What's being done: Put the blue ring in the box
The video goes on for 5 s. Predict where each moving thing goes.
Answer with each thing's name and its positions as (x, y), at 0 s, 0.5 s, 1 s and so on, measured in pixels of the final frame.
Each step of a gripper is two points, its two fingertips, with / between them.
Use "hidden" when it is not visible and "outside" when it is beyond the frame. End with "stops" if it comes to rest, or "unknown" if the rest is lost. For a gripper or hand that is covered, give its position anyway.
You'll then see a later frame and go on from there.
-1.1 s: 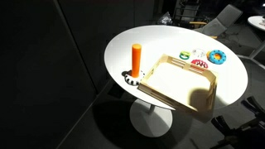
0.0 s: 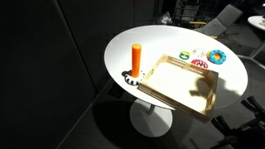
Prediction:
blue ring: (217, 57) (217, 57) (217, 57) (217, 57) (217, 57) (217, 57) (217, 57) (217, 57) (218, 56) (221, 52) (221, 54)
gripper: outside outside/(260, 18) outside/(252, 30) outside/(252, 31) outside/(249, 28) (261, 38)/(238, 35) (242, 46)/(223, 43) (226, 51)/(210, 49) (222, 54)/(208, 52) (216, 54)/(210, 53) (218, 53)/(212, 52)

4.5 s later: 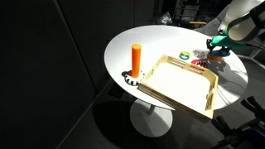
blue ring: (221, 52) (221, 54) (222, 55) (222, 55) (222, 56) (222, 56) (223, 56) (222, 54) (217, 50) (208, 50) (200, 53)
gripper: (216, 54)/(210, 53) (219, 53)/(213, 52) (215, 46)/(209, 45) (213, 46)/(206, 45) (225, 46)/(208, 44) (227, 51)/(210, 49) (226, 56)/(210, 54) (219, 53)/(213, 52) (214, 48)/(208, 47) (205, 48)/(199, 48) (197, 49)/(190, 48)

